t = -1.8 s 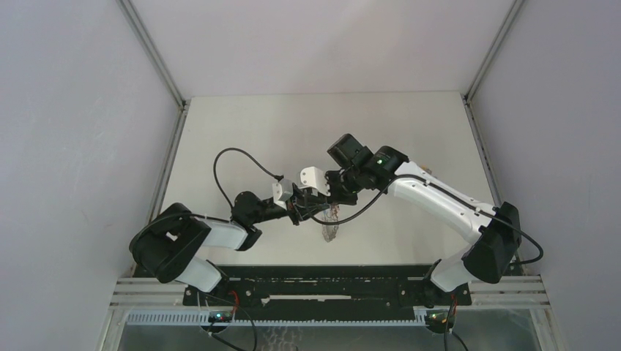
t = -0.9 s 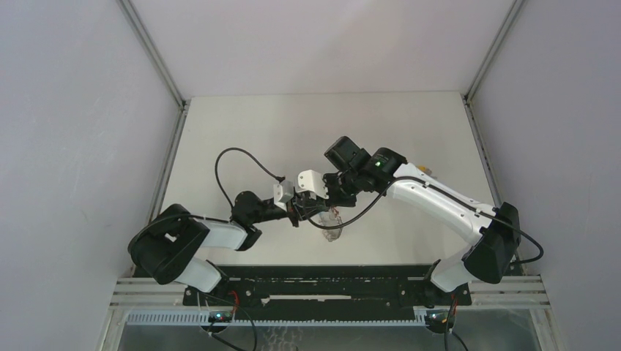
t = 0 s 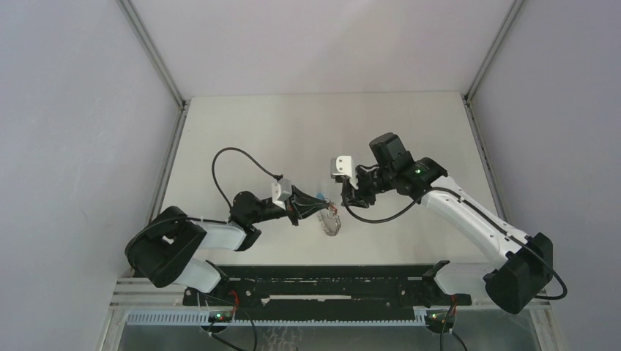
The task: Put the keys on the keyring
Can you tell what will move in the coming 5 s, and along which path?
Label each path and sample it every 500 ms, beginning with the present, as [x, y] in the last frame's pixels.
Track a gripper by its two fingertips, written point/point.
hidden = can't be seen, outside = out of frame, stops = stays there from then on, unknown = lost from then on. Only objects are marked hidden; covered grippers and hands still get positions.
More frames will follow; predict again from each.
robot's right gripper: [341, 203]/[341, 196] [335, 203]/[335, 198] [334, 201]/[334, 200] [333, 202]/[333, 202] [338, 201]/[337, 195] [331, 205]/[329, 199] [330, 205]/[329, 203] [330, 204]/[330, 203] [331, 201]/[331, 201] [334, 205]/[334, 204] [332, 207]/[331, 207]

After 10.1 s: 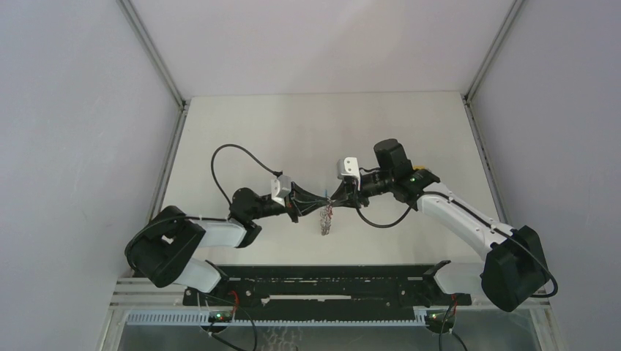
robot's right gripper: [331, 204]/[330, 199] [330, 204]/[329, 202] [331, 201]/[331, 200] [334, 200]/[334, 199] [337, 203]/[337, 202] [334, 204]/[334, 204] [332, 207]/[332, 206] [331, 206]/[331, 205] [343, 202]/[343, 196] [335, 202]/[334, 196] [333, 202]/[333, 202]

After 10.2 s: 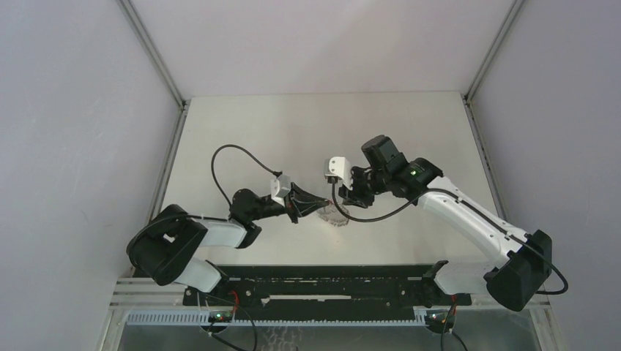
metal keyring with blue handle: [332, 210] [327, 216] [327, 218] [329, 215] [329, 216] [331, 216] [323, 215] [321, 216] [307, 206] [312, 185] [308, 179]
key with red tag: [330, 205] [331, 207] [332, 208] [331, 208] [331, 208] [334, 207] [325, 207] [319, 207] [306, 203] [313, 184] [309, 182]
robot's left gripper: [329, 201]/[329, 201] [329, 202]/[329, 202] [329, 204]/[329, 204] [329, 204]/[329, 204] [329, 205]/[329, 205] [329, 203]/[329, 203] [326, 200]/[326, 200] [321, 199]/[321, 199] [302, 200]/[302, 200] [312, 192]/[312, 192] [316, 184]/[320, 186]
robot's right gripper: [344, 202]/[344, 194] [335, 200]/[335, 191] [331, 205]/[330, 198] [334, 203]/[334, 202] [330, 204]/[329, 203] [344, 191]/[348, 179] [348, 204]/[363, 175] [340, 215]/[356, 190] [350, 204]/[373, 185] [378, 194]/[407, 183] [384, 194]/[414, 185]

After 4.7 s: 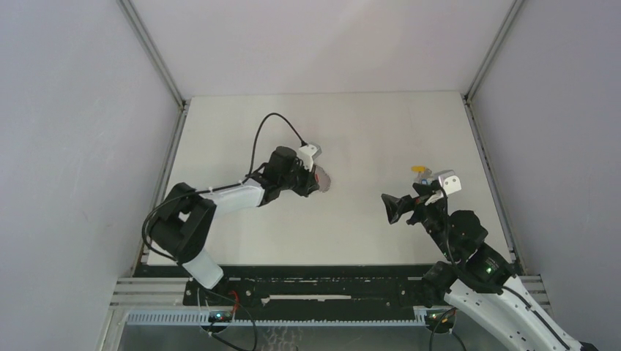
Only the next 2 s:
metal keyring with blue handle: [314, 178] [304, 180] stops
key with red tag: [316, 178] [304, 185] [299, 188] stops
robot's left gripper: [318, 187]/[318, 187] [300, 177]/[314, 184] [250, 170]/[274, 172] [201, 186]/[228, 182] [196, 192]/[225, 190]
robot's right gripper: [383, 194]/[413, 184] [386, 196]/[417, 188] [397, 196]/[429, 189] [415, 196]/[449, 193] [417, 195]/[450, 194]

